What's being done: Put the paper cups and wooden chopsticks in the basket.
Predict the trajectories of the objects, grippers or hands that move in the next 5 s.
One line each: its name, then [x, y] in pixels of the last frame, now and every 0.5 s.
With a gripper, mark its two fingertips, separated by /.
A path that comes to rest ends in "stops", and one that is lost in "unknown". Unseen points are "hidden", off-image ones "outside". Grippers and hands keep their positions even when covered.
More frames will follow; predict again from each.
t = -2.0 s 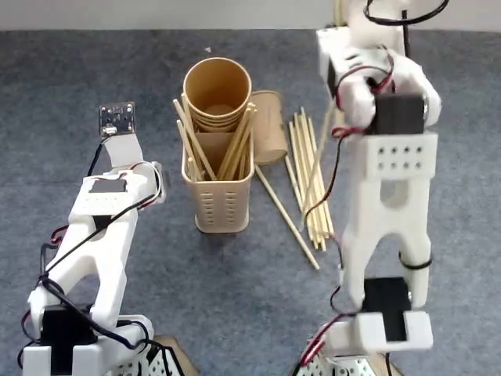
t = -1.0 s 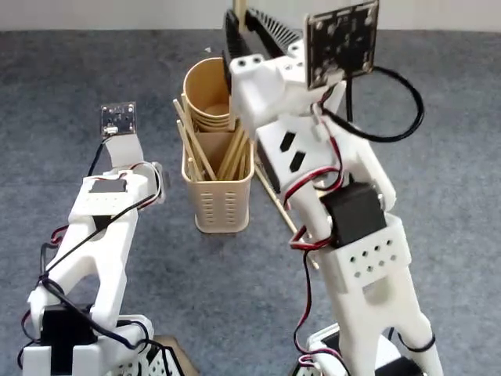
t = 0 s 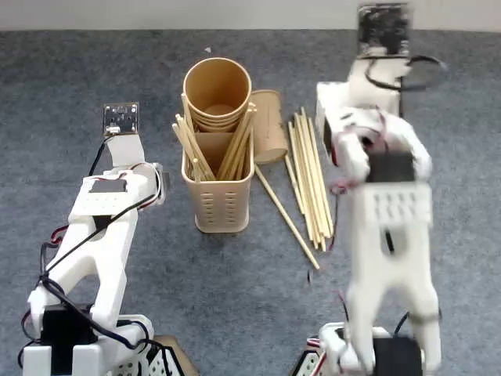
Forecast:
wooden chopstick: [319, 174] [317, 174] [319, 150] [323, 110] [289, 117] [209, 233] [188, 273] stops
wooden chopstick: [315, 174] [314, 176] [320, 147] [330, 97] [310, 57] [245, 59] [214, 107] [200, 157] stops
wooden chopstick: [312, 178] [312, 179] [319, 149] [332, 97] [313, 57] [249, 59] [229, 70] hidden [237, 175] stops
right gripper: [335, 88]/[363, 86] [313, 169]/[334, 165] [314, 146]/[330, 144] [324, 87]/[338, 85] [299, 20]/[316, 19] [234, 23]/[252, 22] [218, 57]/[242, 49] [245, 85]/[278, 75] [298, 148]/[326, 143] [306, 176]/[328, 172] [310, 182]/[323, 180]

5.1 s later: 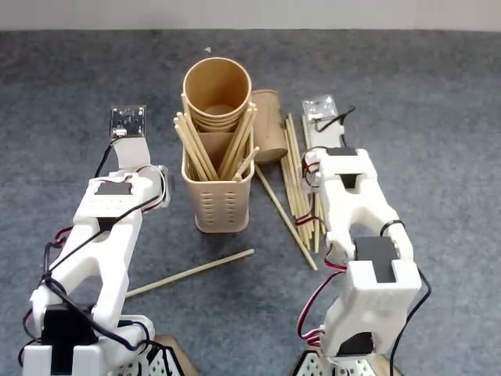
beige plastic basket: [218, 163] [218, 163] [218, 163] [218, 163] [218, 163] [218, 163] [218, 163] [211, 168] stops
stack of brown paper cups: [217, 98] [217, 98] [217, 98] [217, 98] [217, 98] [217, 98] [217, 98] [199, 106] stops
wooden chopstick: [315, 179] [324, 117] [273, 66] [208, 73] [210, 126] [213, 179] [213, 182] [215, 186] stops
wooden chopstick: [315, 186] [325, 146] [285, 185] [271, 204] stops
left gripper: [139, 195]/[149, 195] [139, 195]/[149, 195] [139, 195]/[149, 195] [138, 195]/[149, 195] [134, 194]/[146, 194] [130, 193]/[143, 193] [124, 202]/[152, 230] [135, 233]/[163, 269] [110, 198]/[135, 224] [96, 205]/[116, 228] [114, 260]/[130, 291]
right gripper: [311, 183]/[322, 182] [319, 108]/[331, 107] [262, 20]/[278, 17] [200, 42]/[218, 39] [231, 69]/[256, 63] [262, 96]/[294, 88] [351, 199]/[374, 197] [341, 238]/[357, 236] [339, 237]/[355, 234] [336, 239]/[351, 236] [333, 243]/[348, 240]

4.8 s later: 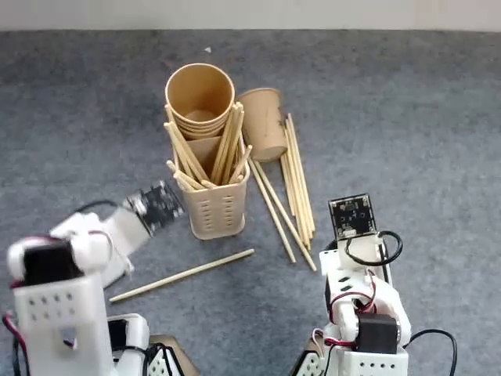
wooden chopstick: [182, 275] [182, 275] [183, 275] [184, 275] [183, 273] [179, 264] [174, 252] stops
left gripper: [102, 251]/[119, 282] [133, 274]/[146, 304] [134, 275]/[146, 303] [135, 275]/[147, 303] [136, 274]/[147, 301] [136, 265]/[143, 295] [110, 255]/[117, 287] [132, 255]/[139, 287] [125, 252]/[135, 284] [125, 252]/[136, 285] [116, 253]/[131, 284]

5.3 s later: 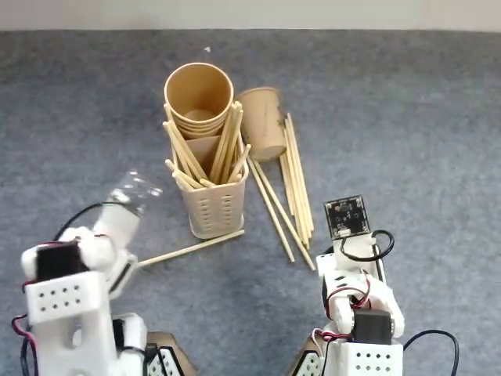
beige plastic basket: [207, 167] [208, 168] [209, 169] [196, 171] [189, 171] [185, 164] [181, 160] stops
stack of brown paper cups: [199, 103] [199, 104] [200, 105] [177, 110] [164, 117] [161, 110] [159, 104] stops
wooden chopstick: [189, 162] [190, 163] [191, 165] [178, 172] [174, 181] [177, 168] [175, 161] [175, 161] [175, 161] [175, 161] hidden
wooden chopstick: [174, 252] [174, 253] [174, 254] [170, 255] [165, 251] [160, 254] [115, 245] [54, 220] [37, 144] [130, 83] [222, 105]
wooden chopstick: [193, 159] [194, 160] [195, 162] [181, 170] [177, 178] [184, 163] [184, 155] stops
wooden chopstick: [236, 174] [237, 175] [238, 175] [222, 177] [218, 181] [221, 160] [220, 153] stops
wooden chopstick: [213, 188] [215, 189] [216, 190] [196, 195] [192, 203] [207, 178] [208, 168] stops
left gripper: [98, 252]/[119, 279] [107, 249]/[129, 277] [115, 246]/[139, 275] [104, 255]/[114, 273] [102, 259]/[110, 271] [104, 268]/[110, 278] [66, 265]/[72, 274] [24, 239]/[30, 247] [22, 165]/[29, 170] [118, 110]/[128, 112] [178, 123]/[196, 129]

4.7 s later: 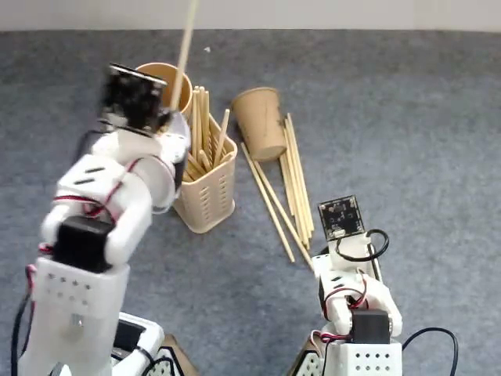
wooden chopstick: [179, 82] [251, 120] [244, 127] [229, 128] stops
wooden chopstick: [301, 174] [301, 174] [301, 174] [301, 174] [301, 174] [300, 174] [317, 165] [300, 108] [264, 94] [226, 95] [195, 96]
wooden chopstick: [298, 180] [298, 180] [298, 180] [298, 180] [298, 180] [298, 179] [301, 171] stops
left gripper: [167, 110]/[178, 112] [185, 132]/[207, 140] [165, 131]/[195, 140] [119, 142]/[149, 147] [61, 171]/[86, 169] [62, 199]/[82, 193] [63, 205]/[81, 197] [66, 207]/[84, 199] stops
right gripper: [326, 248]/[342, 245] [325, 249]/[341, 246] [325, 249]/[341, 246] [321, 244]/[338, 240] [313, 231]/[332, 226] [300, 200]/[313, 196] [316, 179]/[325, 177] [296, 103]/[306, 100] [289, 96]/[305, 92] [287, 110]/[310, 104] [288, 128]/[314, 121]

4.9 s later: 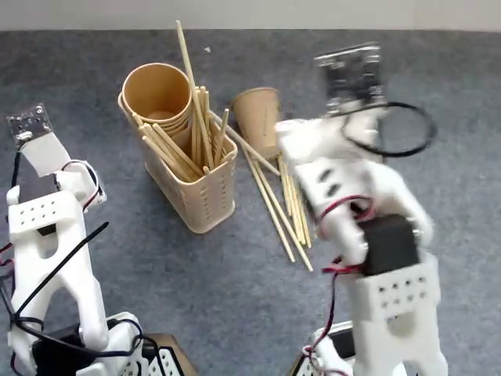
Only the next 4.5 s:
wooden chopstick: [301, 169] [301, 170] [300, 171] [265, 141] [207, 92] [202, 133] [207, 153] stops
wooden chopstick: [297, 186] [297, 186] [297, 186] hidden hidden [297, 186] [297, 186] [297, 186] [299, 186] [305, 173]
left gripper: [67, 208]/[85, 200] [70, 208]/[88, 200] [73, 208]/[91, 201] [75, 208]/[93, 201] stops
right gripper: [287, 121]/[315, 114] [293, 154]/[314, 148] [300, 186]/[313, 182] [265, 165]/[276, 161] [203, 107]/[216, 104] [185, 109]/[218, 90] [282, 125]/[308, 117] [286, 198]/[310, 189] [297, 207]/[311, 202] [307, 191]/[317, 188]

